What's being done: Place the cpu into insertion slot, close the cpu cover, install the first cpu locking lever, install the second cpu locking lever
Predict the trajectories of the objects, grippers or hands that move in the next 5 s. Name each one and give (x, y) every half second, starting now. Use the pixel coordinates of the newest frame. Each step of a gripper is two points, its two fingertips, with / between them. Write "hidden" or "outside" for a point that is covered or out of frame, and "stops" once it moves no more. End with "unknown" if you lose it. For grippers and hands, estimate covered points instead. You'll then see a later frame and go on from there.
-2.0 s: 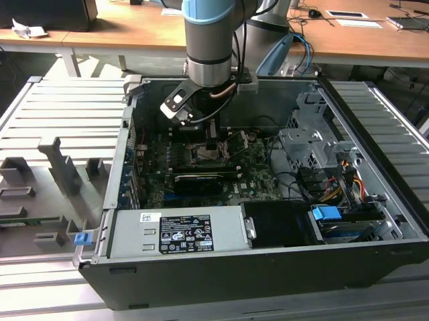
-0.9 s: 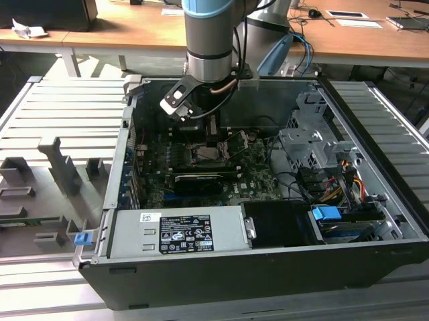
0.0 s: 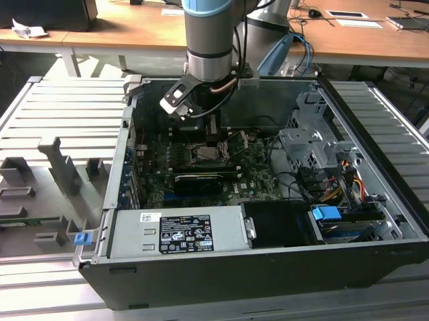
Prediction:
gripper: (212, 148)/(212, 148) (212, 148)/(212, 147) (212, 147)/(212, 147) (212, 147)/(212, 147) (212, 147)/(212, 146) (212, 146)/(212, 146) (212, 142)/(212, 142) (213, 141)/(212, 140) stops

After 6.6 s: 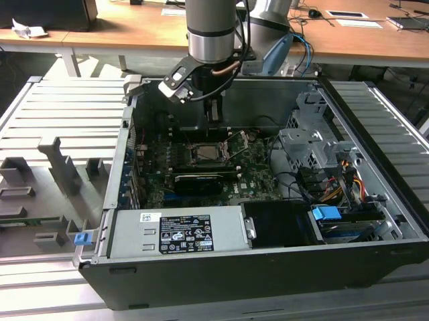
gripper: (213, 138)/(213, 137) (213, 137)/(213, 137) (213, 137)/(213, 137) (213, 137)/(213, 137) (213, 137)/(213, 136) (213, 137)/(213, 136) (214, 136)/(214, 136) (214, 136)/(214, 136) (214, 136)/(214, 136) (218, 136)/(218, 136) (227, 136)/(227, 136)

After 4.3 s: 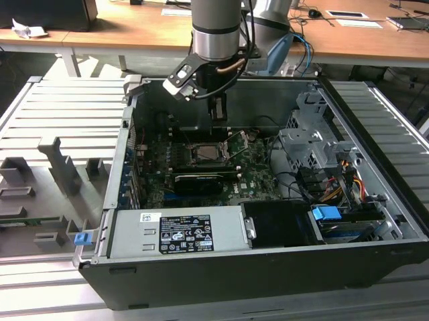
metal CPU socket cover: (235, 145) (235, 145) (235, 145) (235, 145) (235, 145) (235, 145) (235, 145) (235, 145) (233, 144) (229, 143) (223, 143)
gripper: (216, 136)/(216, 136) (222, 136)/(222, 136) (237, 136)/(237, 136) (245, 136)/(245, 136) (254, 138)/(254, 138) (255, 139)/(255, 138) (255, 142)/(255, 142) (253, 143)/(253, 143) (247, 142)/(247, 142) (239, 142)/(239, 142) (231, 143)/(231, 142)

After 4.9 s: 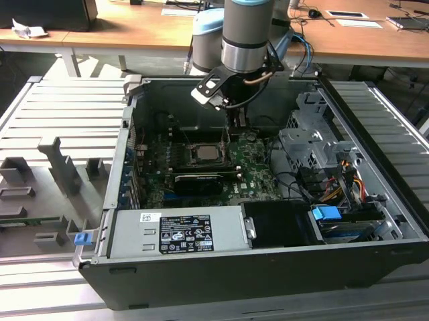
metal CPU socket cover: (225, 142) (214, 148) (208, 152) stops
gripper: (233, 143)/(233, 142) (223, 144)/(223, 144) (216, 148)/(216, 148) (212, 149)/(212, 149) (209, 149)/(209, 149) stops

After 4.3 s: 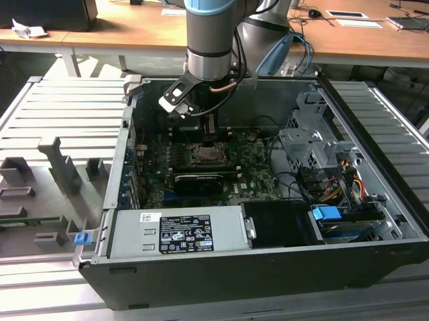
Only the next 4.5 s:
gripper: (208, 148)/(208, 148) (208, 148)/(208, 147) (208, 147)/(208, 147) (208, 146)/(208, 146) (208, 146)/(208, 145) (208, 145)/(208, 145) (208, 145)/(208, 144) (208, 144)/(208, 144) (208, 139)/(208, 139) (208, 137)/(208, 136)

